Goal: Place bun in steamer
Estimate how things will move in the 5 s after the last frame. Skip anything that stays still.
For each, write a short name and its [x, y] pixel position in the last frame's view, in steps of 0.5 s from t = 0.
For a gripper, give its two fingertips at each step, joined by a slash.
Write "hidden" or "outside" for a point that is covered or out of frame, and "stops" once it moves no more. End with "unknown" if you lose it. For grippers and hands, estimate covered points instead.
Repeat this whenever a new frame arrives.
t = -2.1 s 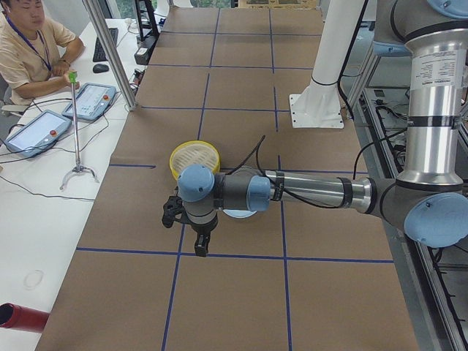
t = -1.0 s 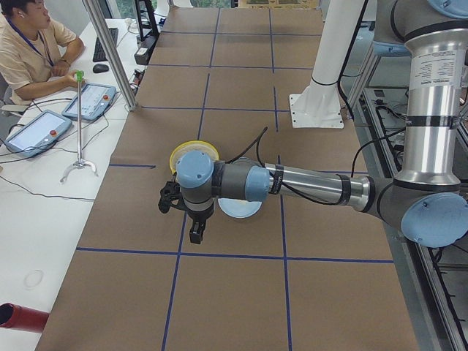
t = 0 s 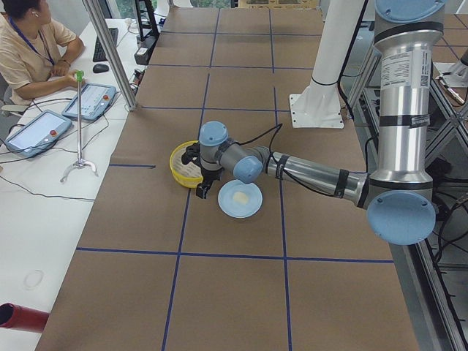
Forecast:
pale round bun: [241, 197] [241, 197] [241, 197] [241, 197] [241, 197] [241, 197] [240, 197] [238, 192] [235, 187] [225, 176] [210, 163]
black robot gripper: [200, 197]/[204, 194] [218, 202]/[221, 196] [236, 207]/[239, 199] [240, 209]/[243, 200] [240, 209]/[243, 200] [239, 206]/[242, 198] [239, 204]/[241, 196] [236, 199]/[238, 191] [233, 193]/[235, 187] [222, 182]/[225, 176] [207, 169]/[210, 163]

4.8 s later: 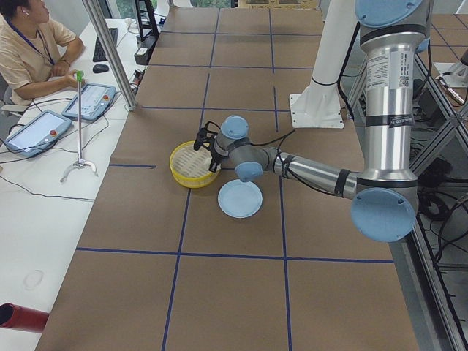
pale round bun: [215, 166] [202, 159] [193, 155] [194, 159] stops
black robot gripper: [212, 172]/[215, 166] [199, 165]/[202, 158] [191, 160]/[193, 154] [193, 163]/[194, 156] [194, 165]/[196, 158] [193, 165]/[194, 157] [191, 165]/[193, 156] [188, 184]/[191, 175] [185, 223]/[189, 216] [186, 253]/[190, 247] [198, 254]/[202, 248]

